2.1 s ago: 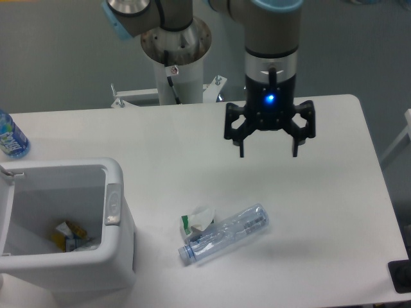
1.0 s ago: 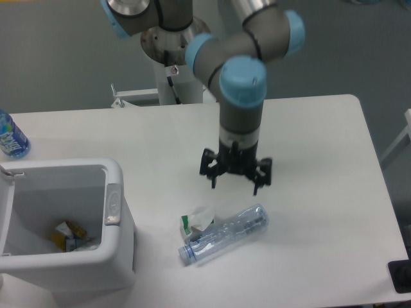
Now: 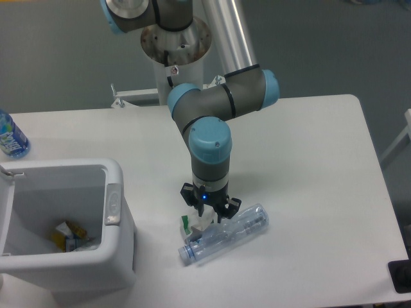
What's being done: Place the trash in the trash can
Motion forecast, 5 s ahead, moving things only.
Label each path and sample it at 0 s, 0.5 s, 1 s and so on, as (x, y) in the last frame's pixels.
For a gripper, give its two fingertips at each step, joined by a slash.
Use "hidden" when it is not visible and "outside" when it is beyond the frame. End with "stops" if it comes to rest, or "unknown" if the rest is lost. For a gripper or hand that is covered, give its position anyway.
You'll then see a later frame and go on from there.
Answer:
white and green crumpled wrapper: (197, 222) (198, 220) (199, 210) (186, 206) (128, 202) (71, 198) (87, 230) stops
gripper: (214, 218)/(209, 216) (210, 213)/(210, 213) (208, 194)/(208, 194) (212, 180)/(212, 180) (152, 149)/(152, 149) (116, 170)/(66, 150) (144, 169)/(89, 152) (220, 185)/(169, 178) (243, 220)/(205, 202) (244, 232)/(213, 211) (230, 236)/(202, 214)

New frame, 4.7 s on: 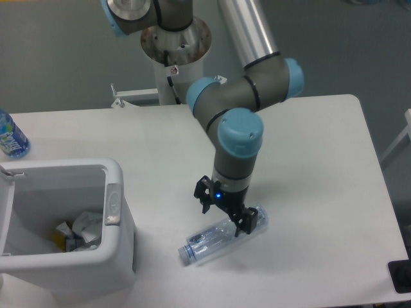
clear plastic bottle: (224, 235) (224, 235) (224, 235) (224, 236) (224, 236) (222, 233) (218, 230) (230, 235) (241, 241) (158, 229) (59, 222)
gripper: (238, 233)/(208, 212) (226, 239)/(199, 217) (229, 246)/(202, 223) (226, 251)/(200, 229) (225, 252)/(200, 229) (221, 251)/(200, 233) (219, 250)/(201, 235) (230, 260)/(211, 249) (262, 261)/(230, 261) (181, 240)/(144, 241) (77, 236)/(35, 233)

